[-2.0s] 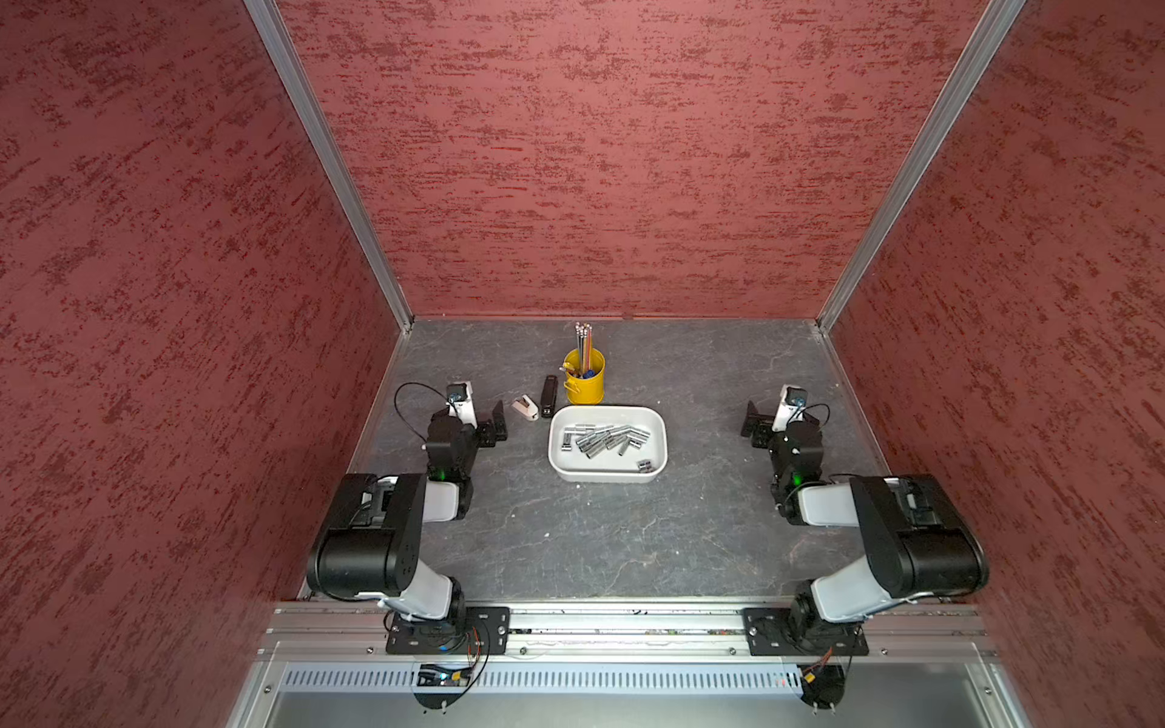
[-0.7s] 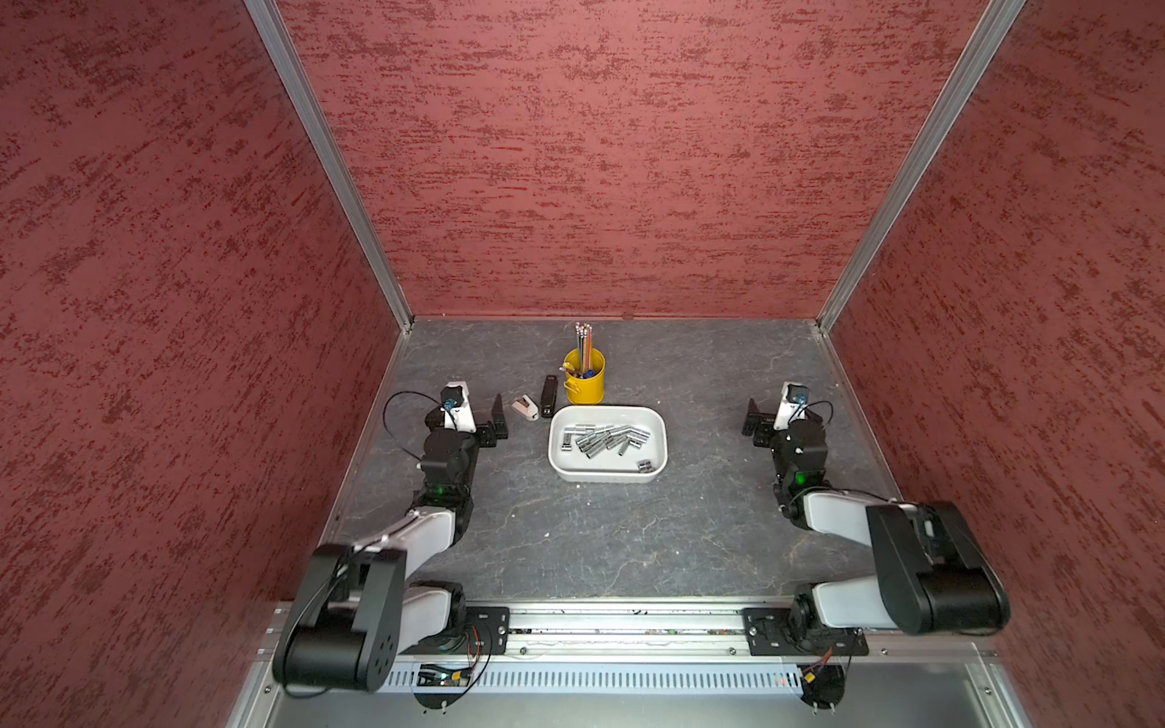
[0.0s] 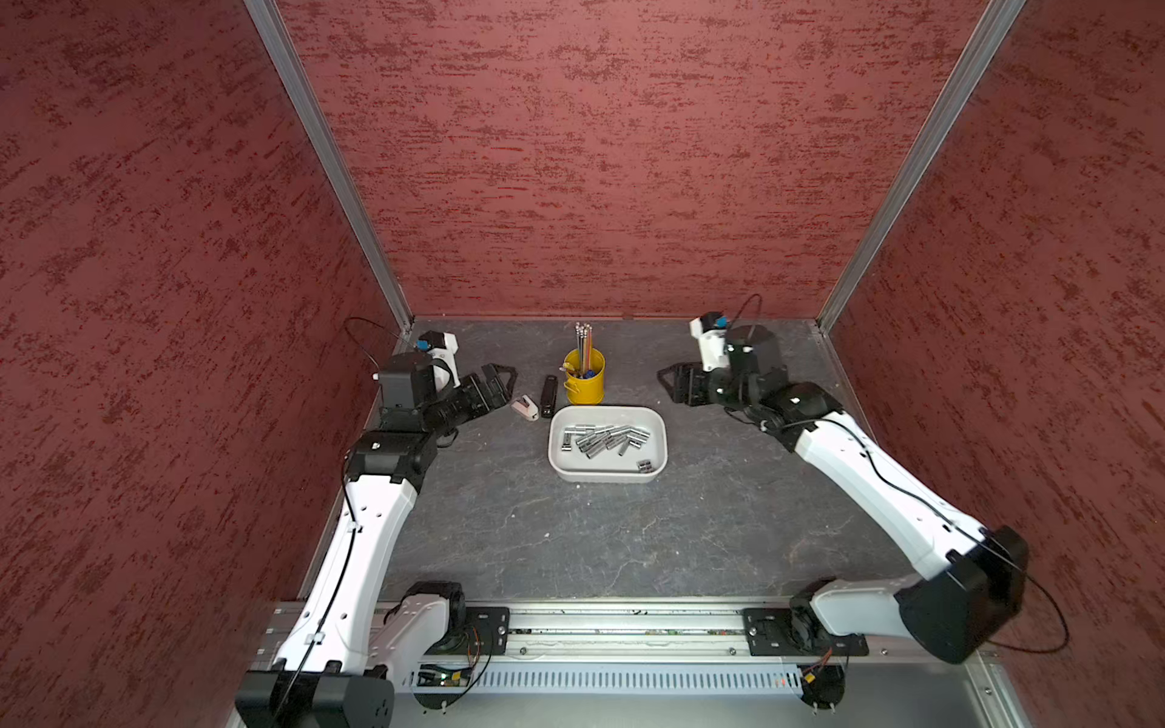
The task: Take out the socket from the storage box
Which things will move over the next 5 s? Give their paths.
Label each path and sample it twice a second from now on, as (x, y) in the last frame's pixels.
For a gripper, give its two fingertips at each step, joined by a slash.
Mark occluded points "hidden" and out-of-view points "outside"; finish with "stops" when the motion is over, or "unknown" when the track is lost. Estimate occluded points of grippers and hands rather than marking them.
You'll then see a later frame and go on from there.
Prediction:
robot's left gripper: (477, 388)/(515, 372) (488, 454)/(523, 443) (488, 454)/(522, 445) (488, 454)/(522, 445) (489, 455)/(521, 446) (491, 455)/(520, 446) (475, 454)/(519, 441) (467, 455)/(511, 440) stops
robot's right gripper: (657, 376)/(685, 374) (610, 431)/(623, 424) (631, 429)/(639, 424) (637, 434)/(644, 429) (640, 432)/(647, 427) (641, 436)/(647, 432) (638, 436)/(642, 435) (638, 427)/(642, 427) (632, 464)/(636, 463) (607, 514)/(612, 513) (603, 513)/(608, 513)

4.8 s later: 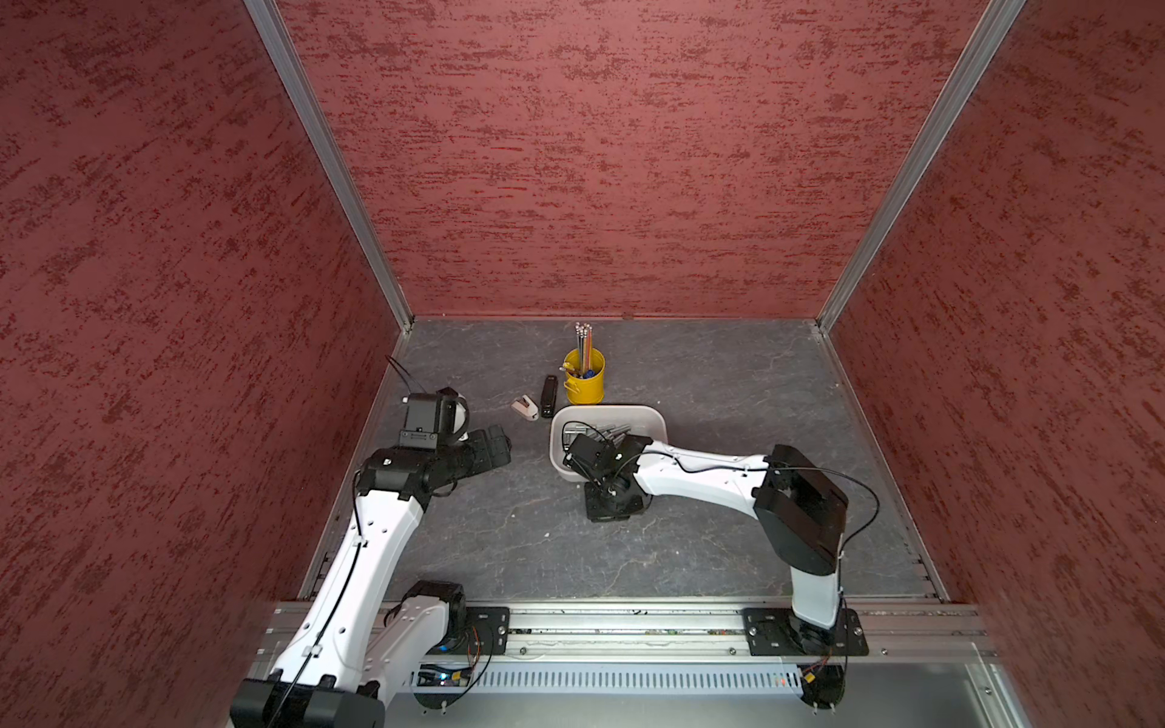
robot's left gripper: (465, 459)/(509, 444) (465, 460)/(510, 444) (465, 460)/(510, 445) (466, 460)/(511, 445) (482, 461)/(524, 450) (573, 426)/(597, 431) (587, 435)/(597, 437) (582, 433)/(591, 435) (581, 439)/(592, 441) (584, 439)/(589, 440) (583, 428)/(589, 428)
robot's right gripper: (604, 515)/(608, 515) (603, 514)/(611, 513) (601, 513)/(613, 513) (598, 513)/(615, 512) (609, 489)/(629, 488) (670, 435)/(687, 437) stops

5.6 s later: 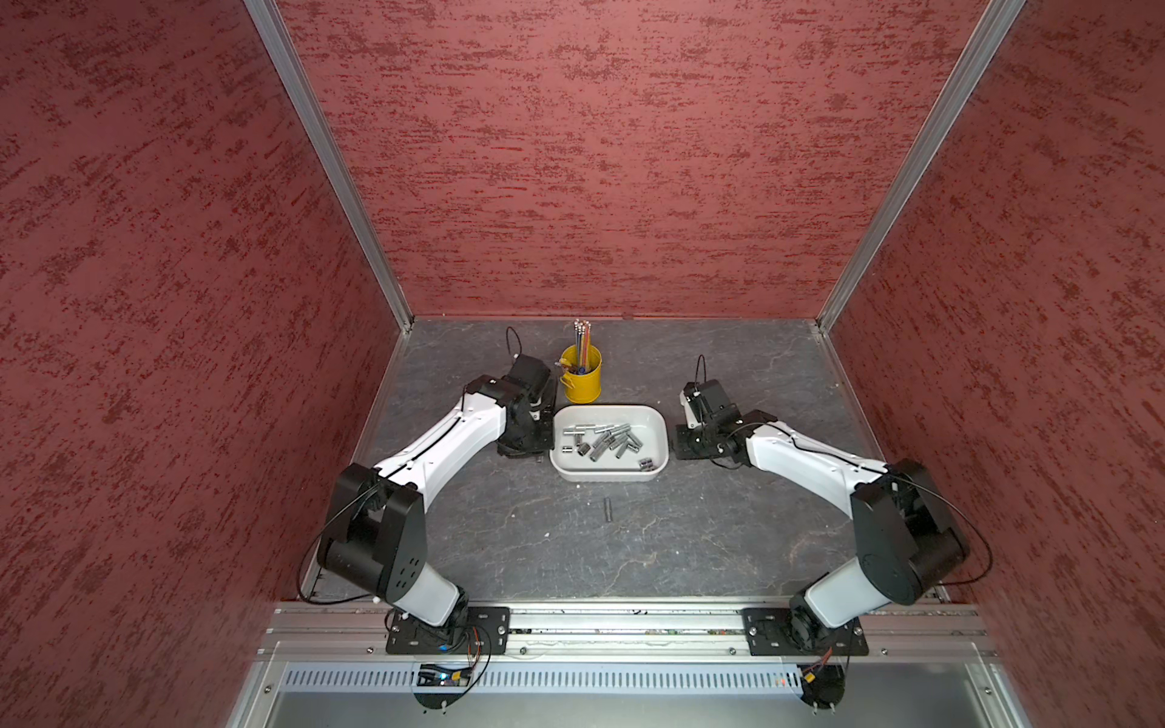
robot's left gripper: (538, 453)/(544, 452) (531, 474)/(537, 472) (532, 471)/(542, 468) (530, 470)/(544, 467) (523, 463)/(541, 459) (502, 440)/(522, 436) (494, 462)/(514, 458) stops
robot's right gripper: (673, 445)/(687, 444) (674, 444)/(689, 443) (674, 443)/(689, 442) (673, 444)/(688, 443) (662, 433)/(676, 432) (621, 416)/(634, 411) (606, 425)/(614, 419) (610, 428)/(617, 420) (616, 434)/(622, 426) stops

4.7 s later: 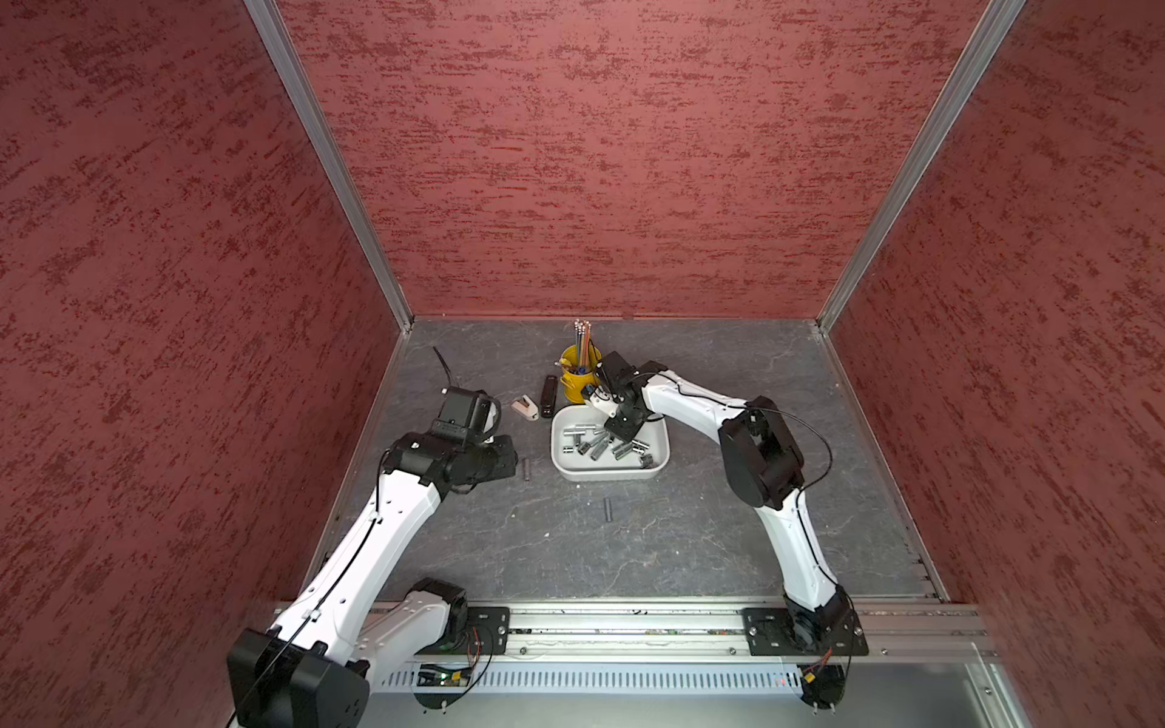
long silver socket: (617, 437) hidden hidden hidden hidden (684, 443) stops
robot's left gripper: (497, 463)/(516, 459) (497, 463)/(517, 459) (497, 463)/(518, 459) (498, 462)/(518, 458) (498, 462)/(518, 458) (498, 463)/(519, 459) (498, 463)/(519, 459) (501, 464)/(523, 461) (563, 438)/(584, 439) (602, 428)/(617, 431) (598, 426)/(610, 428)
robot's right gripper: (622, 434)/(628, 426) (625, 430)/(629, 426) (637, 408)/(643, 406) (688, 435)/(695, 435) (680, 441)/(687, 442) (679, 447)/(686, 447) (676, 447)/(688, 448) (679, 443)/(693, 444) stops

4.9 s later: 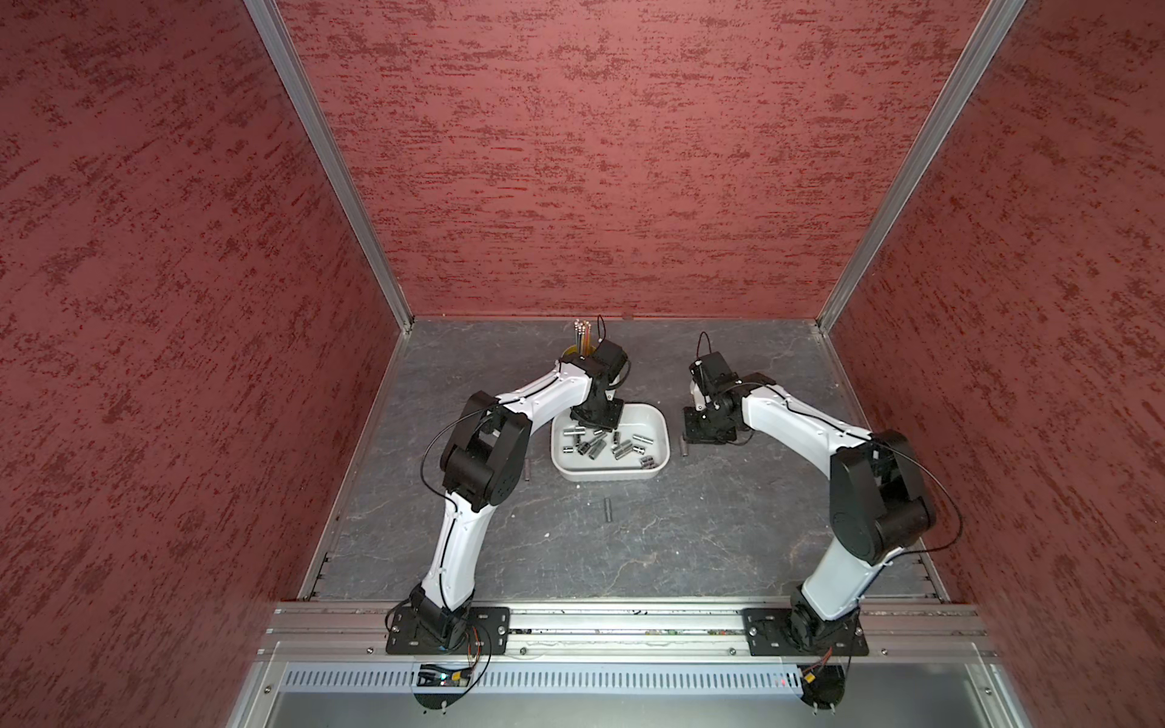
long silver socket: (597, 440) (597, 440) (599, 439) hidden hidden hidden hidden hidden (599, 515) stops
robot's left gripper: (599, 425)/(611, 427) (598, 430)/(609, 432) (605, 432)/(609, 433) (610, 415)/(614, 415) (589, 467)/(594, 467) (588, 519)/(593, 519) (596, 518)/(601, 517) (594, 516)/(602, 516) (590, 513)/(602, 512) (558, 475)/(571, 472) (511, 469)/(526, 465)
robot's right gripper: (685, 437)/(700, 438) (684, 437)/(699, 438) (683, 438)/(698, 439) (682, 437)/(697, 438) (681, 436)/(695, 436) (680, 436)/(695, 436) (681, 435)/(695, 436) (681, 435)/(695, 436) (681, 435)/(695, 436) (664, 428)/(678, 427) (607, 427)/(621, 426)

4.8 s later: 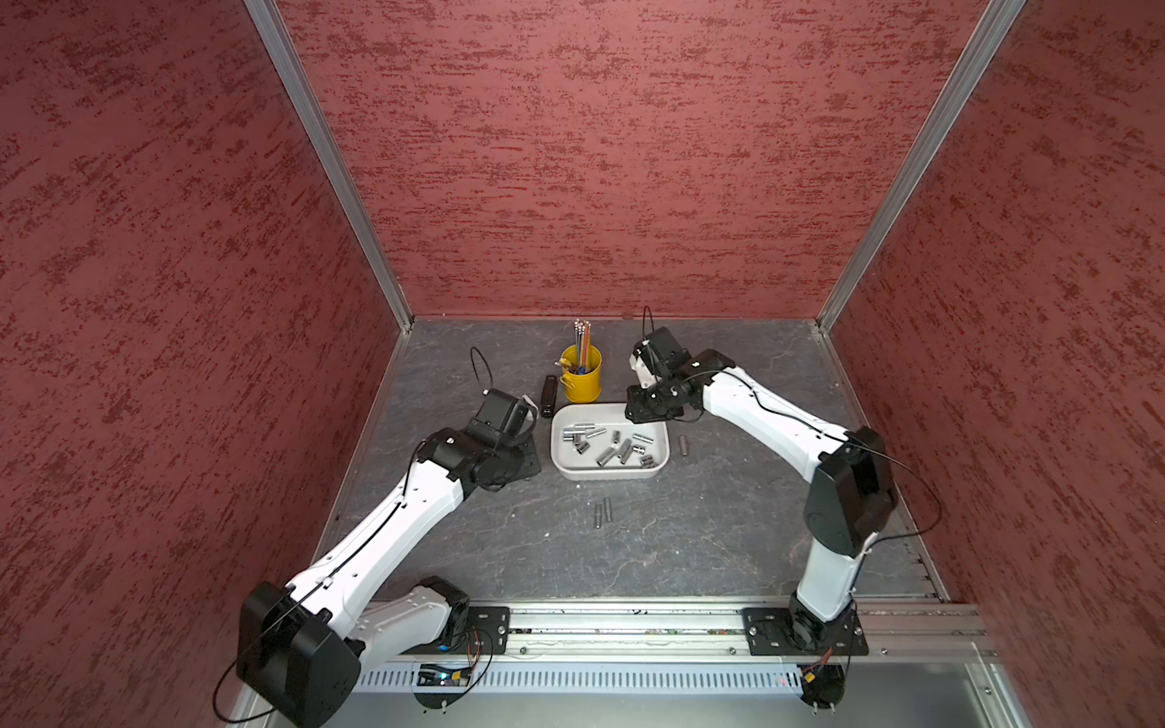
short silver socket: (617, 437) (617, 437) (617, 437) (616, 436) (615, 435) hidden hidden (694, 448) stops
robot's right gripper: (626, 416)/(641, 414) (608, 434)/(622, 433) (610, 437)/(623, 436) (610, 434)/(618, 433) (610, 429)/(617, 429) (621, 419)/(627, 418) (679, 435)/(686, 436) (693, 446)/(699, 446) (689, 446)/(700, 447) (689, 444)/(701, 445) (691, 429)/(703, 431)

